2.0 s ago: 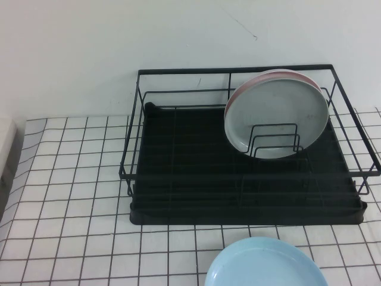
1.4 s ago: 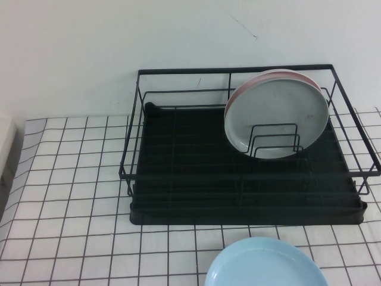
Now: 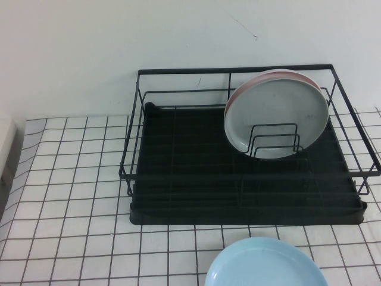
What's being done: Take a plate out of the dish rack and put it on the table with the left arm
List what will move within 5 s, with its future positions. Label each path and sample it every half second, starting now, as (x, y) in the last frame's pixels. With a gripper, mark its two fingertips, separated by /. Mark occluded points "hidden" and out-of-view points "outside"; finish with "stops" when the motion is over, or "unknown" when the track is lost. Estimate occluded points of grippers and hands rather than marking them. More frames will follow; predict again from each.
robot's left gripper: outside outside (7, 267)/(7, 267) (25, 265)/(25, 265) (97, 191)/(97, 191) (169, 99)/(169, 99) (250, 101)/(255, 106) (246, 81)/(257, 98) (243, 87)/(254, 103) (244, 89)/(256, 104) (247, 81)/(258, 97)

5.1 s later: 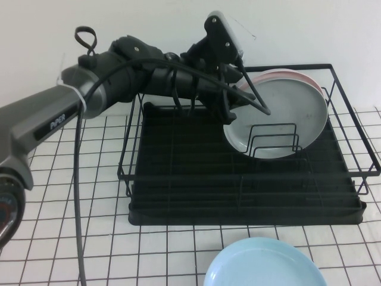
grey plate: (276, 119) (276, 119) (277, 121) (276, 120) (276, 120) (283, 94) (274, 147) (281, 257) (277, 278) (269, 283) (267, 284)
robot's left gripper: (247, 75)/(259, 92) (253, 82)/(264, 99) (255, 91)/(264, 105) (254, 91)/(262, 104) (256, 92)/(258, 95) (263, 33)/(266, 37) (236, 106)/(240, 108) (250, 217)/(254, 219) (248, 248)/(252, 249) (242, 255)/(246, 256) (238, 253)/(250, 257)

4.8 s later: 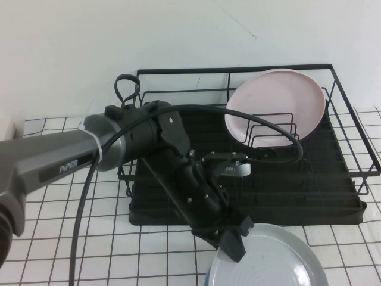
robot's left gripper: (243, 254)/(247, 255) (232, 252)/(260, 260) (247, 213)/(270, 219) (250, 167)/(250, 167) (176, 169)/(177, 169) (135, 218)/(135, 219) (28, 217)/(28, 217) outside outside stops

